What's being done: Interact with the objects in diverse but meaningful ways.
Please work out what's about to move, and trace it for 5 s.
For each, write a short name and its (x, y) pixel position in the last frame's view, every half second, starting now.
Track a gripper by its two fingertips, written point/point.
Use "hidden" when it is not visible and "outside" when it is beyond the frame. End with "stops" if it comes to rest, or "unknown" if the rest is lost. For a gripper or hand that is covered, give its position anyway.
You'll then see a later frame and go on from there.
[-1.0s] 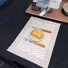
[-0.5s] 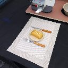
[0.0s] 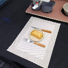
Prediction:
white toy fish: (36, 6) (34, 2) (33, 0) hidden (35, 0) (35, 0) (35, 1) (34, 3) (35, 4) stops
gripper: (36, 4)/(39, 5) (33, 0)/(36, 1) outside outside outside outside outside outside outside outside outside

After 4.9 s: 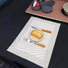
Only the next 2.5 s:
gripper: outside outside outside (32, 1)/outside (32, 8)/(39, 4) (31, 13)/(37, 8)

